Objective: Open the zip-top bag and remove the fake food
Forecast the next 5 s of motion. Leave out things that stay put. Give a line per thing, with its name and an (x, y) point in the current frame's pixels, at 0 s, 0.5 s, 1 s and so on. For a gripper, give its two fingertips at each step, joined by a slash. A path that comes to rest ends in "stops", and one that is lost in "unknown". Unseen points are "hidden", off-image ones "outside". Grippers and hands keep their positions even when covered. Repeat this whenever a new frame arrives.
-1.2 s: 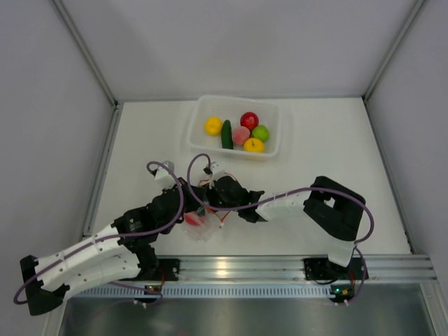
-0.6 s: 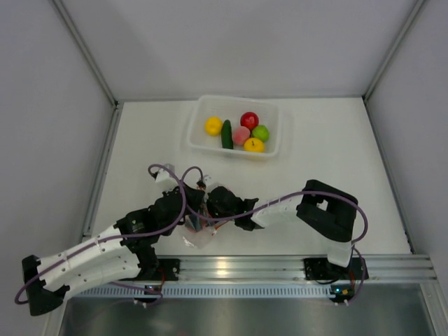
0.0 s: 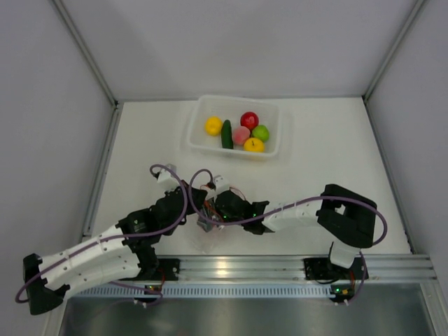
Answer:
clear zip-top bag with orange zipper: (212, 220) (222, 214) (229, 203) (234, 192) (236, 191) (234, 196) (228, 194) (221, 192) (210, 192) (190, 188) (177, 177)
bright red fake tomato: (212, 213) (221, 206) (224, 195) (222, 192) (215, 196) (202, 199) (212, 188) (224, 169) (248, 119) (237, 112) (232, 120)
robot's left gripper: (205, 191)/(205, 191) (204, 192)/(205, 192) (206, 194)/(206, 193) (210, 194)/(210, 194) (210, 193)/(210, 193) (210, 190)/(210, 190) (204, 187)/(205, 187) (194, 190)/(194, 190) (183, 189)/(183, 189) (168, 181)/(168, 181) (156, 167)/(156, 167)
robot's right gripper: (199, 222)/(215, 213) (212, 212)/(230, 205) (215, 196)/(234, 190) (214, 190)/(232, 184) (210, 197)/(221, 189) (194, 200)/(194, 197) (191, 194)/(197, 189) (219, 164)/(234, 161) (240, 115)/(257, 117) (227, 110)/(244, 109) (228, 112)/(250, 109)

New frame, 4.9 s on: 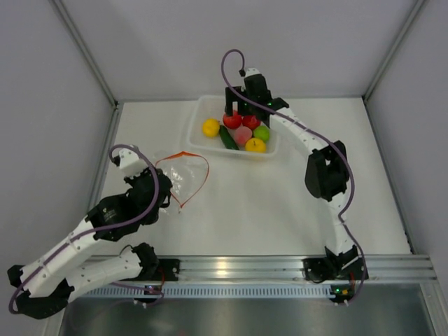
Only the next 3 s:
clear zip-top bag with orange zipper: (179, 178) (161, 171) (144, 164) (138, 163) (135, 158) (136, 149) (137, 149)
robot's left gripper: (159, 170)/(159, 170) (137, 157)/(137, 157) (127, 145)/(127, 145) (122, 141)/(139, 122) (112, 136)/(136, 120) (125, 176)/(151, 171) (127, 191)/(154, 191)
robot's right gripper: (226, 111)/(248, 108) (266, 121)/(290, 120) (298, 158)/(322, 155) (305, 171)/(331, 168) (323, 169)/(351, 169) (345, 175)/(378, 175) (352, 184)/(386, 185)

